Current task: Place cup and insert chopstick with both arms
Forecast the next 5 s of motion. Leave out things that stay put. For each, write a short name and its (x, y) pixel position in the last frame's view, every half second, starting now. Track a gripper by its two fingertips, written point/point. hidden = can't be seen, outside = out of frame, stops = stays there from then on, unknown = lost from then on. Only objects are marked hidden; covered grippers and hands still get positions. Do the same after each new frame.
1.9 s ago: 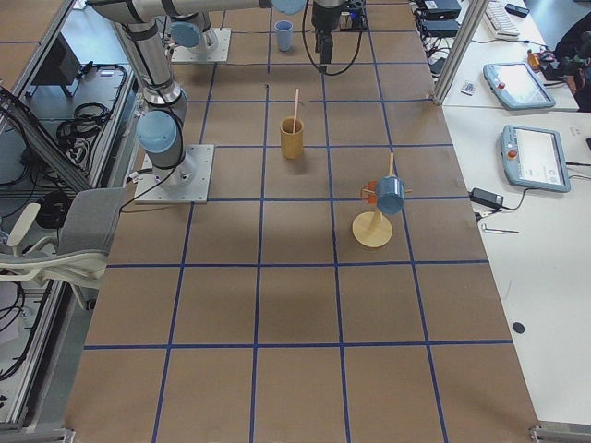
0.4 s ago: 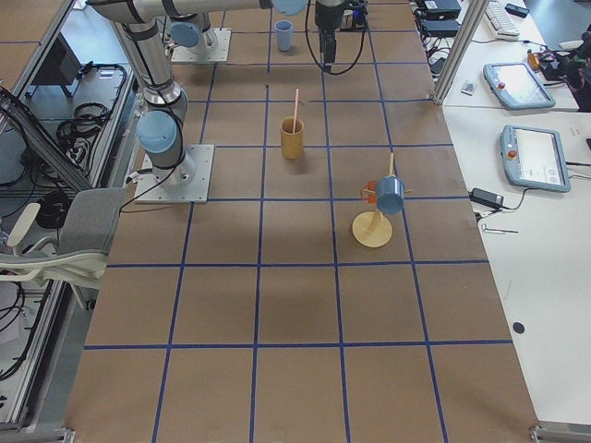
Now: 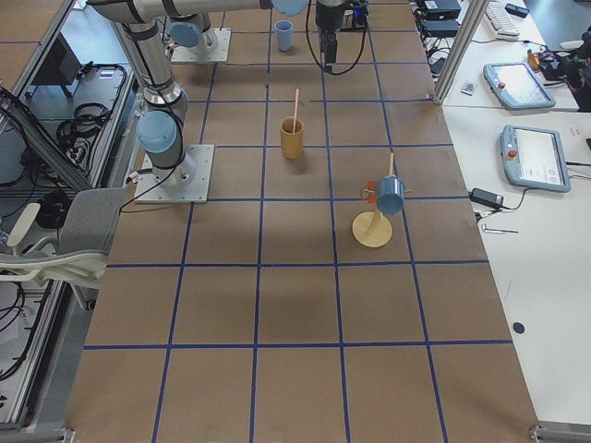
robot's left gripper: outside outside outside outside outside outside outside outside outside outside/(304, 1) (291, 10)/(291, 19)
robot's right gripper: (325, 54)/(328, 72) (326, 54)/(329, 72) (327, 56)/(328, 74) (328, 68)/(320, 85) (322, 73)/(311, 90) (314, 82)/(298, 98) (309, 89)/(289, 101) (310, 95)/(289, 104) (306, 97)/(288, 103) (300, 97)/(293, 99) (298, 97)/(296, 98)

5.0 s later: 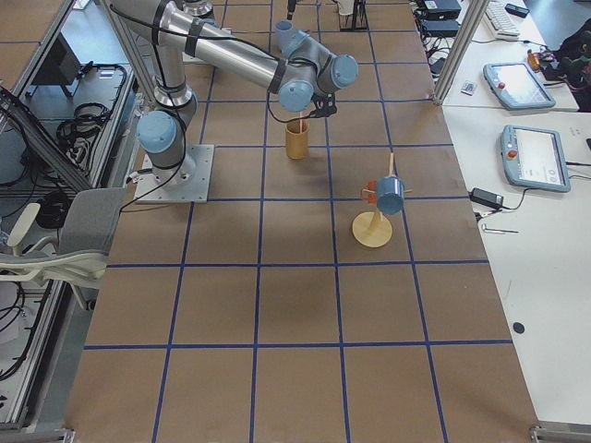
light blue cup: (284, 35) (284, 35) hidden hidden hidden (287, 78) (287, 79) (287, 83) stops
pink chopstick: (301, 121) (304, 111) (306, 104) (308, 97) (310, 91) (312, 88) (313, 87) (314, 87) (315, 86) (316, 80) (308, 64)
robot's left gripper: (290, 11)/(290, 20) (284, 16)/(283, 25) (280, 21)/(279, 27) (284, 26)/(284, 26) (291, 34)/(291, 35) (286, 58)/(287, 59) (281, 72)/(281, 73) (280, 75)/(280, 75) (280, 72)/(281, 75) (289, 42)/(290, 54) outside/(302, 8)
robot's right gripper: (298, 97)/(297, 97) (301, 86)/(300, 87) (300, 74)/(299, 74) (301, 68)/(300, 69) (310, 59)/(309, 59) (312, 56)/(310, 56) (313, 55)/(311, 55) (313, 55)/(312, 55) (314, 54)/(313, 55) (316, 47)/(314, 47) (310, 24)/(308, 24)

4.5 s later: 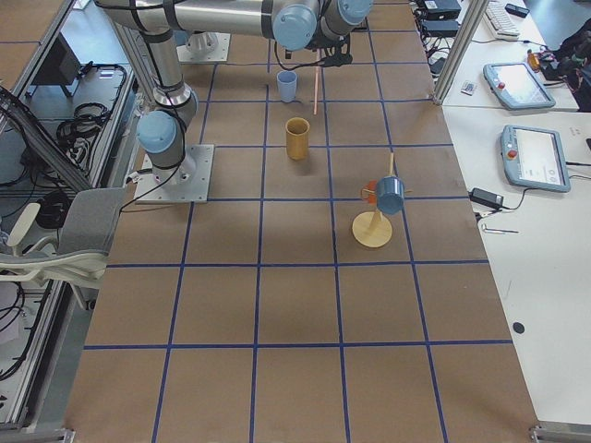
pink chopstick: (317, 81) (308, 65) (300, 49) (293, 37) (291, 50) (289, 64) (289, 68) stops
robot's left gripper: (288, 45)/(289, 57) outside/(302, 10) outside outside stops
robot's right gripper: (316, 48)/(314, 49) (311, 25)/(309, 26) (298, 7)/(297, 7) (290, 10)/(289, 11) (287, 20)/(285, 20) (289, 24)/(284, 25) (294, 27)/(275, 30) (306, 27)/(286, 32) (320, 42)/(302, 55) (318, 62)/(310, 80) (313, 68)/(307, 85)

